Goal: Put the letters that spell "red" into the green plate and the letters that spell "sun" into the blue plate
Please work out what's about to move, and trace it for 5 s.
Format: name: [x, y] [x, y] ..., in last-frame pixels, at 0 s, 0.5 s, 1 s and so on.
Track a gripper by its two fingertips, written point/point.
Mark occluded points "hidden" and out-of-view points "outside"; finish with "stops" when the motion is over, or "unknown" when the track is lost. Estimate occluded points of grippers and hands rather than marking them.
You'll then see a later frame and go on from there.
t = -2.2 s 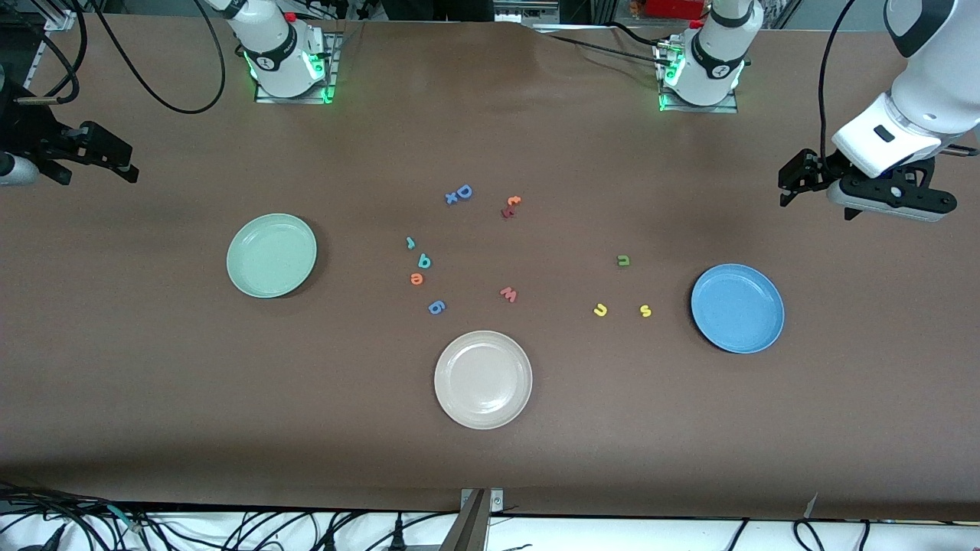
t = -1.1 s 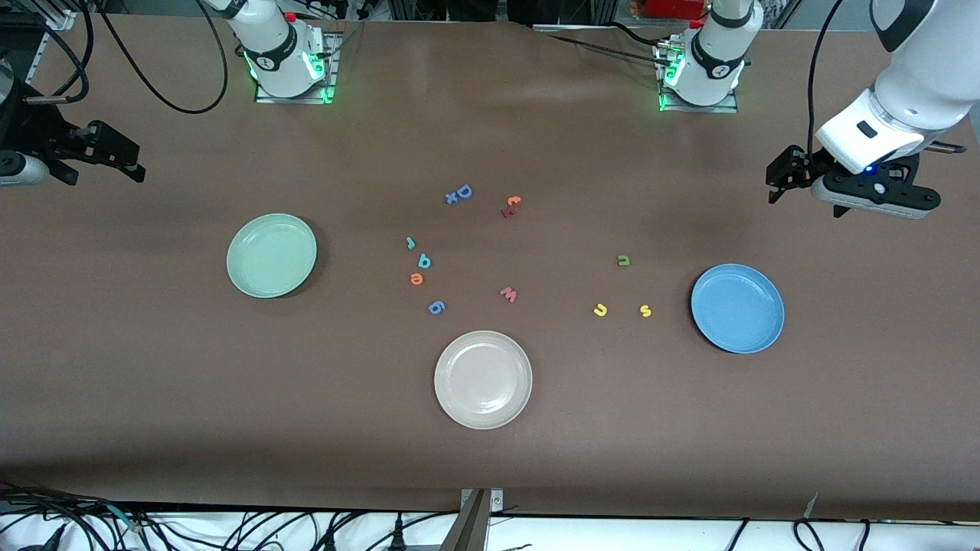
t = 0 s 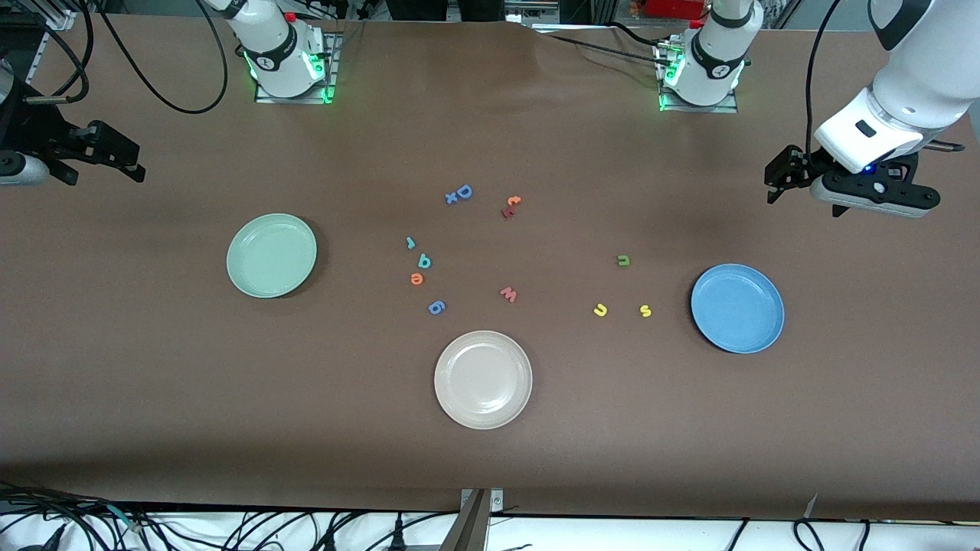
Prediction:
robot's left gripper: [771, 198]/[830, 210] [771, 198]/[831, 210] [772, 198]/[831, 210] [772, 198]/[831, 210] [772, 198]/[831, 210] [753, 201]/[811, 209] [702, 223]/[753, 228] [640, 253]/[684, 252] [622, 264]/[659, 260] [603, 260]/[637, 254] [609, 254]/[641, 251]
robot's right gripper: [80, 180]/[141, 177] [80, 180]/[141, 177] [80, 180]/[141, 177] [84, 176]/[144, 173] [148, 188]/[204, 179] [238, 205]/[289, 189] [302, 225]/[350, 216] [352, 244]/[394, 237] [378, 246]/[416, 240] [385, 248]/[419, 242] [397, 246]/[418, 242]

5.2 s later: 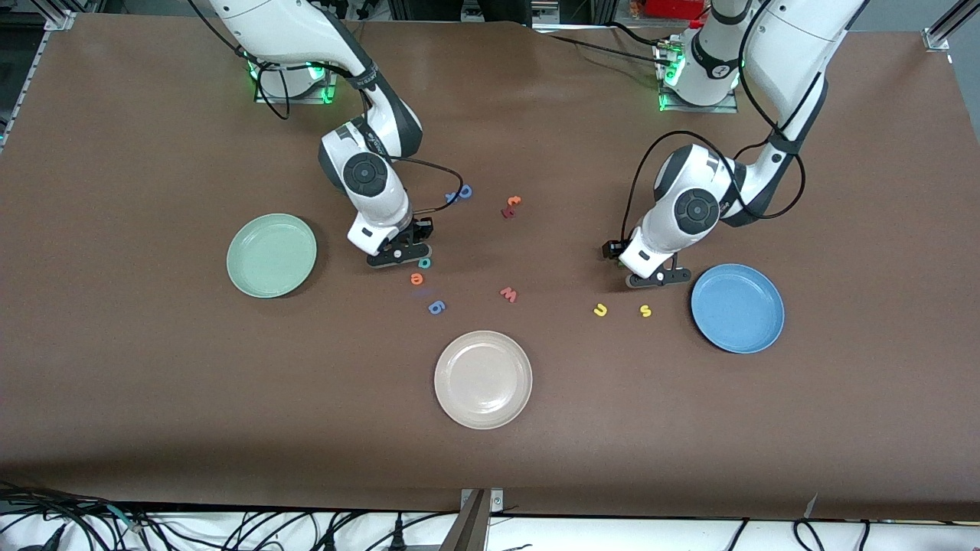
robot's left gripper: [609, 255]/[641, 251] [603, 256]/[634, 252] [604, 257]/[635, 253] [607, 258]/[631, 255] [613, 258]/[624, 257] [614, 259]/[625, 258] [660, 275]/[671, 276] [707, 284]/[719, 287] [716, 290]/[736, 296] [690, 291]/[731, 296] [660, 297]/[692, 290]
robot's right gripper: [399, 246]/[416, 243] [404, 245]/[411, 244] [402, 249]/[408, 248] [348, 250]/[355, 249] [284, 248]/[291, 247] [277, 249]/[284, 248] [270, 251]/[292, 248] [280, 250]/[322, 247] [352, 248]/[392, 254] [399, 258]/[434, 272] [411, 262]/[443, 274]

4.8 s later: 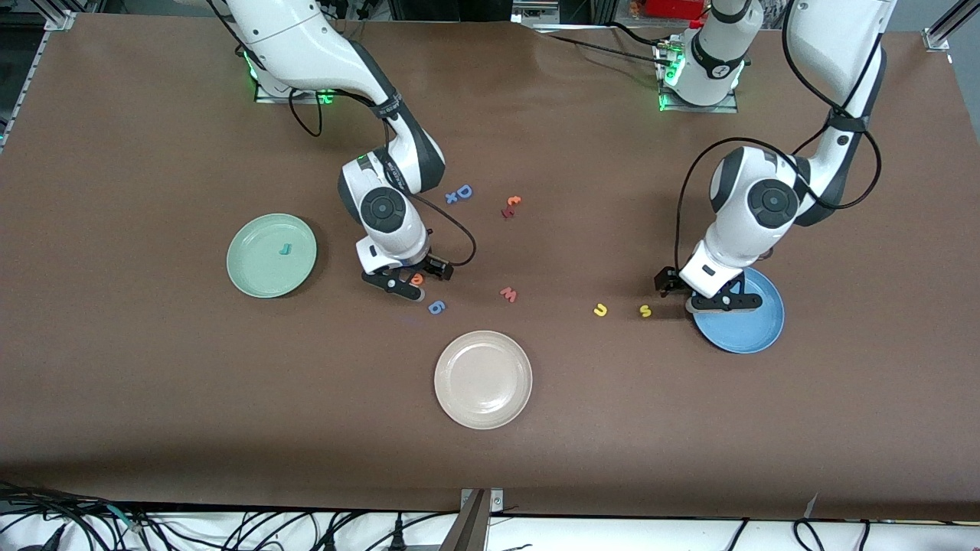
yellow letter s: [645, 311] [645, 311] [645, 311] [645, 311] [645, 311] [645, 311] [645, 311] [645, 311] [645, 311] [649, 313] [680, 318]
robot's left gripper: [662, 293]/[702, 292] [656, 301]/[679, 290] [638, 309]/[662, 298] [633, 316]/[657, 305] [628, 313]/[651, 304] [631, 313]/[653, 305] [636, 314]/[655, 306] [636, 314]/[653, 308] [639, 313]/[648, 310] [640, 315]/[650, 311] [670, 317]/[681, 316]
robot's right gripper: [405, 263]/[439, 276] [413, 261]/[444, 272] [420, 263]/[434, 269] [414, 263]/[424, 266] [349, 260]/[361, 262] [278, 258]/[290, 258] [247, 259]/[259, 259] [250, 261]/[271, 259] [252, 264]/[294, 262] [337, 258]/[379, 264] [372, 275]/[410, 283]

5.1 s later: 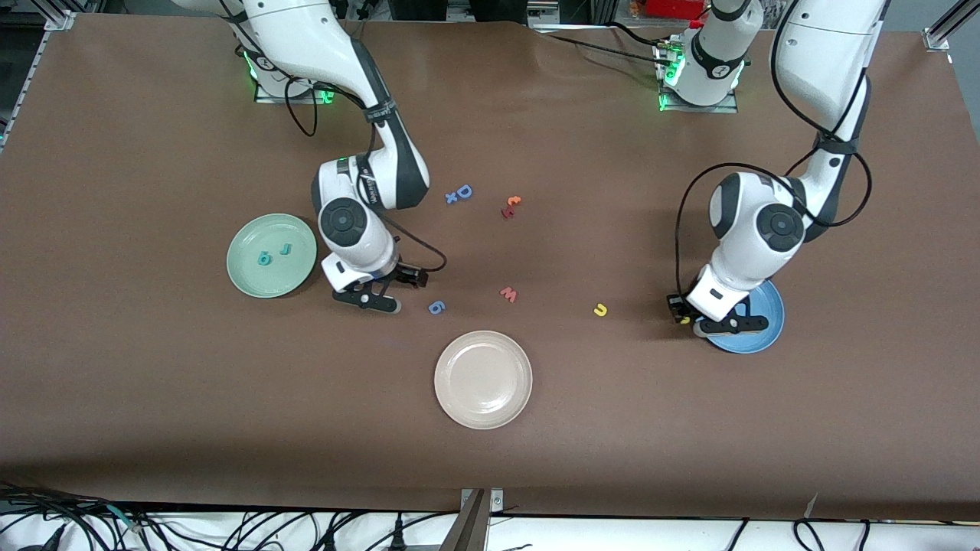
yellow letter s: [684, 318] hidden hidden hidden hidden hidden hidden [709, 323] stops
robot's left gripper: [677, 318]/[688, 318] [709, 320]/[720, 322] [705, 313]/[725, 318] [679, 314]/[717, 317] [639, 318]/[677, 314] [613, 313]/[644, 299] [593, 309]/[631, 305] [585, 301]/[621, 318] [587, 298]/[618, 319] [588, 298]/[614, 317] [591, 302]/[608, 315]
robot's right gripper: [377, 275]/[414, 284] [387, 278]/[423, 286] [399, 280]/[423, 285] [407, 282]/[418, 284] [396, 283]/[407, 285] [327, 271]/[340, 272] [261, 255]/[273, 253] [255, 236]/[266, 235] [240, 238]/[276, 235] [226, 247]/[269, 239] [206, 238]/[255, 227]

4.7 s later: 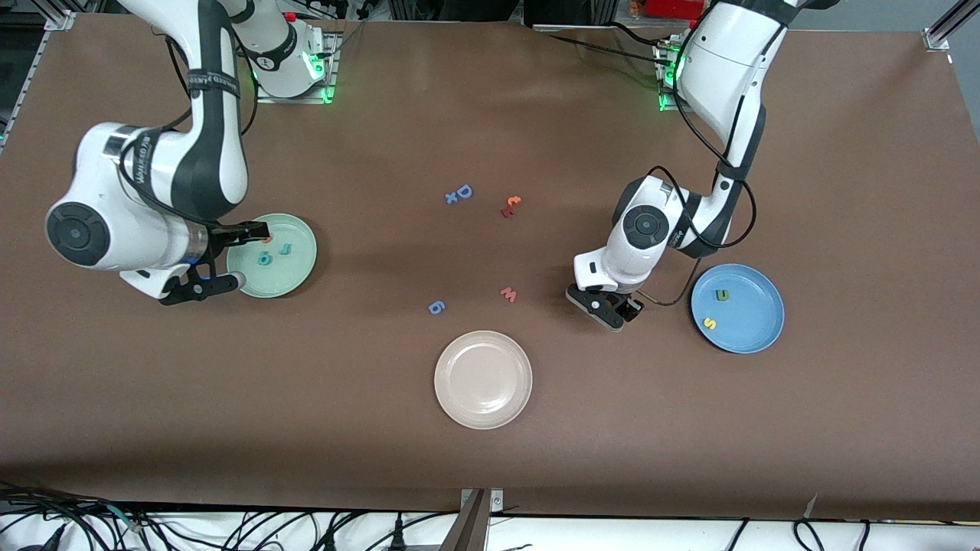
yellow letter n: hidden hidden hidden hidden [700, 335] hidden [721, 328] stops
robot's left gripper: [588, 298]/[613, 316] [593, 305]/[606, 314] [596, 307]/[605, 314] [640, 318]/[650, 325] [730, 324]/[740, 331] [725, 312]/[743, 322] [735, 305]/[778, 329] [760, 243]/[813, 257] [764, 229]/[817, 240] [773, 224]/[825, 229] [784, 214]/[838, 219]
robot's right gripper: [216, 244]/[261, 234] [204, 230]/[255, 219] [166, 215]/[223, 205] [101, 197]/[158, 192] [86, 184]/[148, 179] [88, 186]/[149, 181] [95, 206]/[156, 204] [95, 204]/[155, 203] [88, 200]/[148, 199] [89, 191]/[148, 190] [88, 191]/[148, 190]

